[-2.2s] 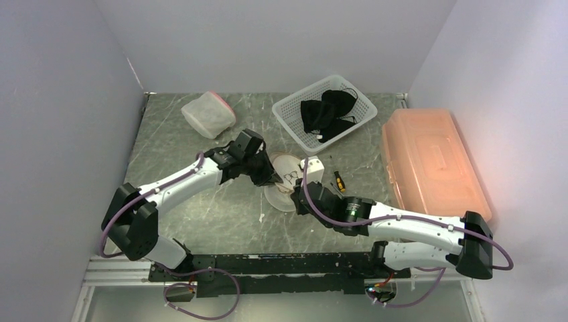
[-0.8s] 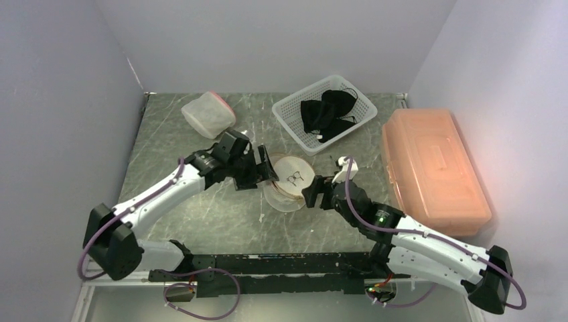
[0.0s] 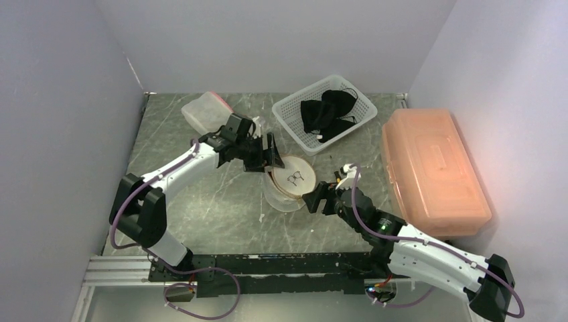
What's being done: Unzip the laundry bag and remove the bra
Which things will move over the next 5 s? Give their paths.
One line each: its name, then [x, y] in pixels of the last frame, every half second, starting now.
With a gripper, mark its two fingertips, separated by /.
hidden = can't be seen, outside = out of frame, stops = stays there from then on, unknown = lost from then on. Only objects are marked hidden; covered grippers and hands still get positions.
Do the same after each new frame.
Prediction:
robot's left gripper: [266, 170]/[283, 166] [265, 156]/[282, 154] [272, 169]/[284, 167] [279, 170]/[279, 170] [260, 153]/[260, 153] [283, 168]/[283, 168] [299, 173]/[299, 173] [299, 176]/[299, 176] [279, 168]/[298, 185] [242, 156]/[265, 159] [253, 162]/[272, 162]
robot's right gripper: [304, 195]/[323, 193] [305, 195]/[324, 193] [308, 194]/[327, 192] [315, 193]/[334, 191] [314, 186]/[335, 186] [320, 170]/[338, 178] [310, 166]/[325, 177] [310, 164]/[316, 169] [320, 169]/[321, 169] [329, 188]/[329, 188] [331, 191]/[331, 191]

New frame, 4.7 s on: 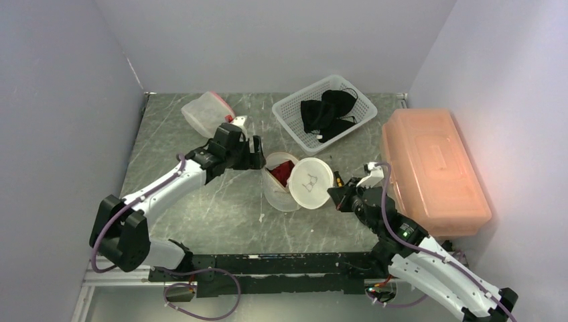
white mesh laundry bag with beige trim: [296, 182] [296, 182] [276, 168] [269, 169] [269, 177] [268, 183] stops
red bra: [281, 173] [281, 173] [261, 159] [250, 162] [247, 171] stops
robot's left gripper: [245, 162]/[265, 162] [261, 164]/[270, 164] [252, 153]/[252, 153] [233, 159]/[233, 159] [228, 179]/[230, 178] [221, 184]/[229, 181] [236, 163]/[243, 161] [229, 176]/[241, 172] [227, 173]/[243, 168] [235, 174]/[243, 172] [243, 167]/[243, 167]
robot's right gripper: [330, 189]/[330, 189] [330, 192]/[331, 192] [319, 176]/[320, 176] [310, 157]/[311, 157] [319, 179]/[320, 179] [310, 182]/[327, 180] [274, 176]/[289, 173] [264, 171]/[280, 168] [258, 165]/[274, 163] [269, 175]/[285, 173] [274, 170]/[290, 169]

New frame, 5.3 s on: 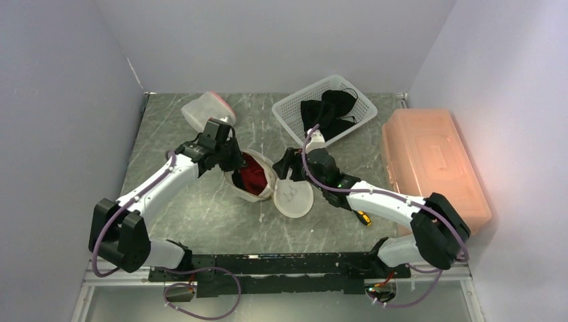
white mesh laundry bag with beige trim: [269, 184] [268, 178] [272, 183] [275, 185] [279, 186] stops
red bra: [252, 174] [254, 170] [256, 175] [257, 177] [257, 174] [260, 166] [268, 147] [277, 138] [283, 138] [295, 128] [306, 107]
navy blue bra: [245, 179] [247, 175] [249, 178] hidden hidden hidden [259, 174] stops
robot's left gripper: [246, 165]/[246, 165] [249, 159]/[249, 159] [252, 167]/[252, 167] [252, 170]/[252, 170] [250, 171]/[250, 171] [251, 159]/[252, 159] [255, 144]/[255, 144] [269, 134]/[269, 134] [275, 134]/[275, 134] [258, 140]/[272, 139] [214, 154]/[237, 148]
robot's right gripper: [274, 165]/[290, 164] [273, 160]/[288, 158] [266, 164]/[276, 161] [267, 164]/[268, 164] [278, 161]/[278, 160] [274, 149]/[291, 148] [295, 145]/[308, 147] [297, 146]/[300, 150] [289, 149]/[291, 150] [299, 144]/[300, 144] [319, 111]/[320, 112]

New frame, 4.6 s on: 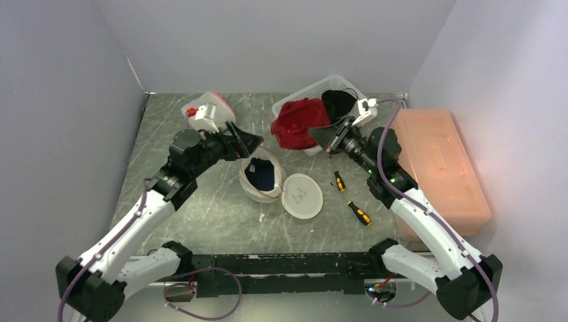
red bra: [300, 124] [308, 101] [312, 102] [307, 117] [309, 119] [307, 105] [307, 117] [308, 127] [309, 131] stops
robot's left gripper: [244, 140]/[261, 138] [211, 161]/[234, 155] [209, 170]/[232, 164] [214, 172]/[237, 168] [215, 173]/[238, 168] [214, 173]/[237, 168] [216, 174]/[238, 169] [217, 175]/[240, 170] [217, 176]/[240, 171] [218, 177]/[241, 172] [215, 173]/[238, 168]
robot's right gripper: [309, 130]/[310, 130] [317, 106]/[318, 106] [316, 110]/[316, 110] [313, 122]/[314, 123] [317, 128]/[317, 129] [314, 104]/[314, 104] [313, 125]/[314, 125] [311, 134]/[319, 138] [311, 123]/[328, 131] [311, 113]/[317, 115] [320, 129]/[326, 132]

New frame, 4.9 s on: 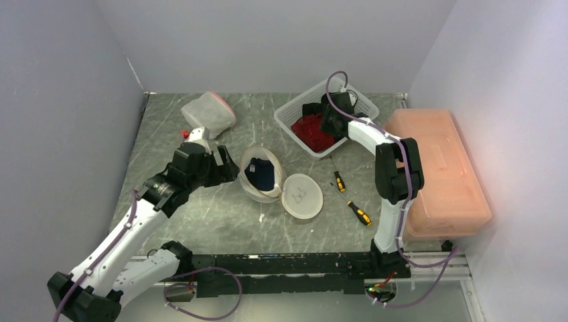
navy blue bra: [259, 174] [259, 174] [259, 174] [259, 174] [259, 174] [258, 175] [259, 175] [268, 173] [271, 182] stops
robot's left gripper: [216, 174]/[238, 169] [213, 173]/[236, 167] [223, 169]/[247, 165] [240, 163]/[250, 161] [249, 164]/[249, 164] [248, 168]/[248, 168] [242, 165]/[242, 165] [243, 166]/[243, 166] [254, 183]/[254, 183] [249, 183]/[249, 183] [247, 185]/[247, 185]
robot's right gripper: [320, 129]/[326, 132] [302, 118]/[319, 122] [281, 179]/[296, 178] [279, 180]/[296, 180] [279, 174]/[291, 176] [277, 181]/[280, 182] [285, 168]/[285, 168] [300, 165]/[301, 164] [296, 186]/[307, 183] [272, 181]/[283, 176] [262, 186]/[275, 182]

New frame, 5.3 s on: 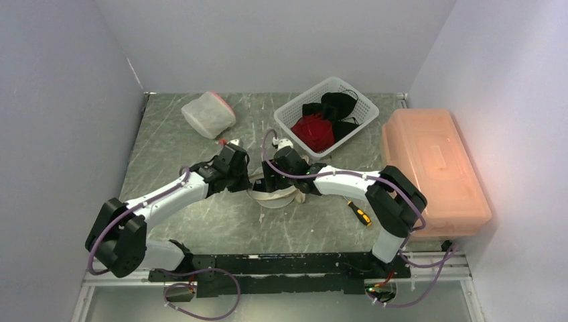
white mesh laundry bag with beige trim: [277, 186] [277, 185] [277, 186] [278, 185] [280, 189] [284, 194] [287, 194] [287, 189] [287, 189] [288, 193] [289, 196]
navy blue bra: [269, 184] [270, 184] [270, 184] [271, 183] [273, 182] [275, 179] [275, 175] [273, 172] [273, 171] [275, 175] [277, 180]
robot's left gripper: [250, 186]/[250, 186] [251, 186]/[251, 186] [252, 187]/[252, 187] [251, 187]/[251, 187] [256, 172]/[256, 172] [262, 175]/[262, 175] [261, 177]/[261, 177] [260, 176]/[260, 176] [252, 179]/[255, 178] [226, 173]/[250, 170] [253, 161]/[271, 168]
robot's right gripper: [265, 184]/[283, 178] [264, 186]/[281, 181] [271, 182]/[272, 182] [273, 179]/[273, 178] [274, 187]/[274, 187] [273, 184]/[273, 184] [282, 176]/[283, 176] [279, 172]/[279, 171] [279, 165]/[279, 165] [284, 174]/[284, 173] [288, 180]/[288, 179]

